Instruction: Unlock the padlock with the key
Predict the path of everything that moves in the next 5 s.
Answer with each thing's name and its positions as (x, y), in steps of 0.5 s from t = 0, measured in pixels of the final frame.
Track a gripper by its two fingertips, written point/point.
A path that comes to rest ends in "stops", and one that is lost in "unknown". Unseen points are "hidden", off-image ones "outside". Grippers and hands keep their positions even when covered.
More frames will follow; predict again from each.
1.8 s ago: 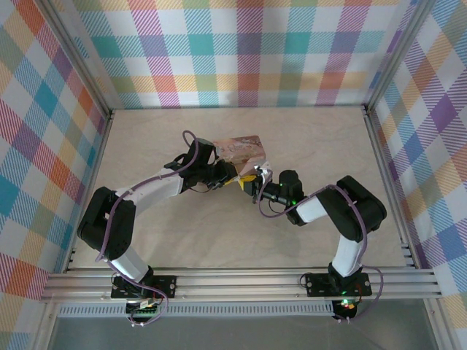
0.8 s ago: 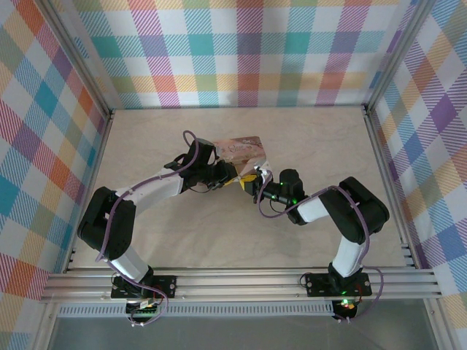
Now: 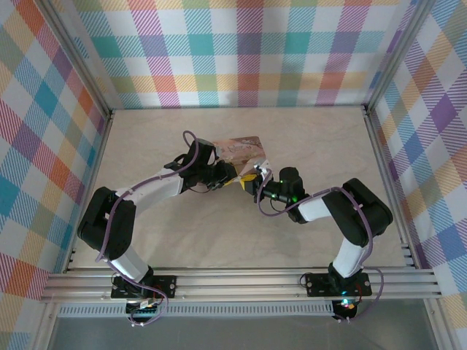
small blue padlock: (235, 178) (234, 177) (235, 180) (235, 183) (235, 185) (235, 183) (235, 184) (237, 187) stops
small silver key: (239, 179) (239, 178) (240, 181) (240, 184) (239, 186) (239, 185) (239, 186) (241, 190) (240, 192) stops
robot's left gripper: (234, 179)/(237, 177) (234, 178)/(237, 176) (234, 180)/(237, 178) (235, 185)/(238, 183) (235, 187)/(238, 185) (235, 185)/(238, 183) (235, 186)/(238, 184) (238, 190)/(241, 188) (232, 195)/(241, 188) (222, 198)/(229, 189) (229, 192)/(233, 184)
robot's right gripper: (242, 179)/(242, 178) (240, 178)/(240, 178) (241, 180)/(241, 180) (243, 184)/(243, 184) (242, 187)/(242, 187) (239, 183)/(239, 183) (239, 184)/(240, 184) (242, 190)/(242, 190) (242, 194)/(242, 194) stops

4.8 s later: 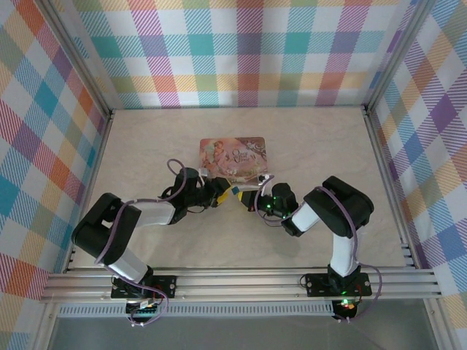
robot's left gripper: (227, 193)/(231, 186) (227, 192)/(231, 185) (226, 195)/(230, 187) (229, 196)/(232, 188) (232, 192)/(233, 184) (233, 187)/(234, 184) stops
robot's right gripper: (239, 193)/(239, 193) (238, 192)/(238, 192) (237, 192)/(237, 192) (237, 192)/(237, 192) (237, 191)/(237, 191) (237, 189)/(237, 189) (240, 189)/(246, 190) (246, 171)/(263, 164) (254, 168)/(276, 150) (252, 196)/(263, 171) (240, 202)/(245, 184)

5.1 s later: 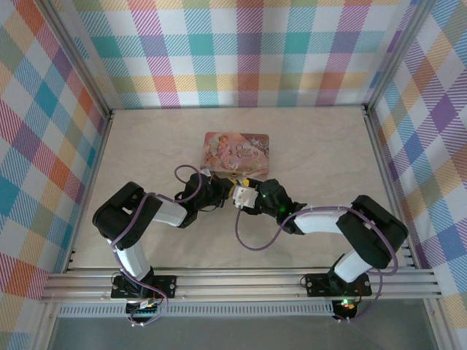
small silver key: hidden hidden hidden hidden hidden hidden (241, 193) (244, 195) (238, 196) (228, 194) (228, 194)
robot's left gripper: (235, 184)/(235, 184) (235, 184)/(235, 184) (235, 184)/(235, 184) (235, 183)/(235, 183) (235, 185)/(236, 181) (229, 189)/(233, 177) (206, 180)/(217, 168) (196, 178)/(209, 167) (196, 167)/(210, 156) (194, 164)/(210, 153) (200, 169)/(214, 161)
robot's right gripper: (239, 198)/(244, 183) (240, 191)/(242, 185) (240, 188)/(240, 187) (240, 186)/(241, 186) (240, 186)/(241, 186) (242, 188)/(242, 188) (240, 192)/(241, 192) (245, 196)/(245, 196) (245, 199)/(246, 199) (245, 196)/(252, 198) (245, 185)/(259, 188)

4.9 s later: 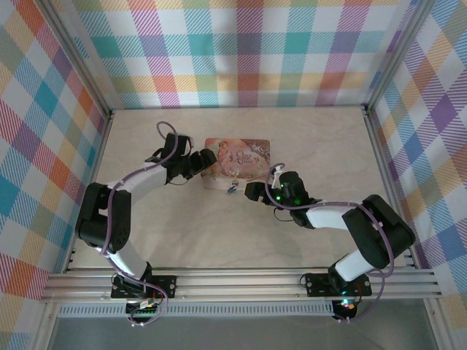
robot's left gripper: (200, 168)/(213, 160) (200, 178)/(211, 172) (200, 184)/(211, 177) stops
robot's right gripper: (245, 188)/(259, 191) (245, 175)/(260, 178) (243, 177)/(258, 176) (235, 187)/(248, 186) (230, 188)/(242, 188) (230, 187)/(239, 186) (230, 186)/(238, 185) (229, 186)/(235, 185) (232, 187)/(235, 186) stops

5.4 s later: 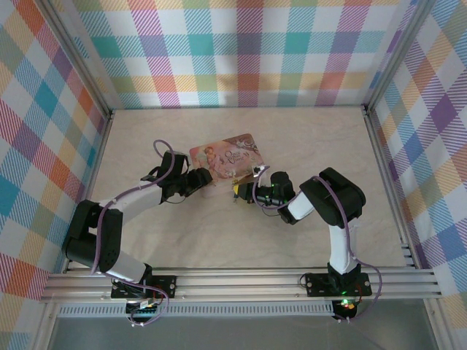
small blue padlock: (236, 195) (235, 195) (235, 195) (237, 195) (240, 193) (241, 189) (243, 185) (256, 175) (264, 179) (277, 208) (275, 219)
small silver key: (236, 201) (234, 201) (233, 201) (235, 201) (238, 199) (239, 195) (239, 190) (252, 179) (261, 184) (274, 214) (274, 226)
robot's left gripper: (199, 186)/(210, 179) (199, 186)/(210, 179) (199, 186)/(210, 179) (200, 187)/(211, 180) (204, 190)/(214, 183) (205, 190)/(216, 184) (206, 191)/(216, 184) (203, 192)/(213, 185) (191, 186)/(203, 178) (177, 171)/(193, 162) (168, 170)/(185, 161)
robot's right gripper: (235, 187)/(236, 187) (235, 187)/(236, 187) (235, 188)/(236, 188) (239, 187)/(239, 187) (243, 185)/(243, 185) (246, 182)/(246, 182) (247, 177)/(247, 177) (260, 169)/(260, 169) (267, 171)/(267, 171) (277, 199)/(277, 199) (274, 216)/(275, 216)

